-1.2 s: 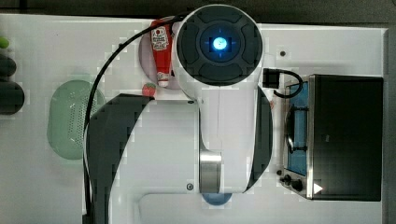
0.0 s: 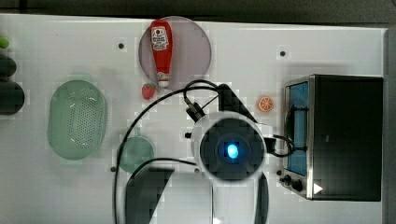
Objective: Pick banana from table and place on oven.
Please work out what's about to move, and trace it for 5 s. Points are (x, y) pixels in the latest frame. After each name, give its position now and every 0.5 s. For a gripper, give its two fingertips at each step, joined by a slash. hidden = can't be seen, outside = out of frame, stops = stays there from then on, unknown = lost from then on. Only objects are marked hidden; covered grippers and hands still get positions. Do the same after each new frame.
peeled toy banana: hidden (212, 132) (212, 132) (212, 132) hidden hidden hidden hidden (346, 136) hidden (345, 131)
gripper: (223, 147)/(200, 118) (232, 146)/(216, 122) (229, 145)/(215, 123) (219, 147)/(208, 131) (218, 138)/(212, 130) (224, 133)/(217, 123) (237, 123)/(229, 112) (311, 126)/(303, 114) (350, 156)/(343, 145) (356, 157)/(347, 146) (360, 148)/(341, 128)

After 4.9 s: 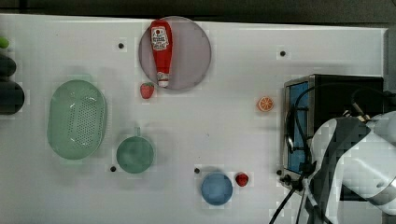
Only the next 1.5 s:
peeled toy banana: (345, 131) hidden hidden (337, 138)
gripper: (358, 147)/(343, 131) (363, 149)/(339, 122) (286, 131)/(258, 107) (185, 160)/(147, 127)

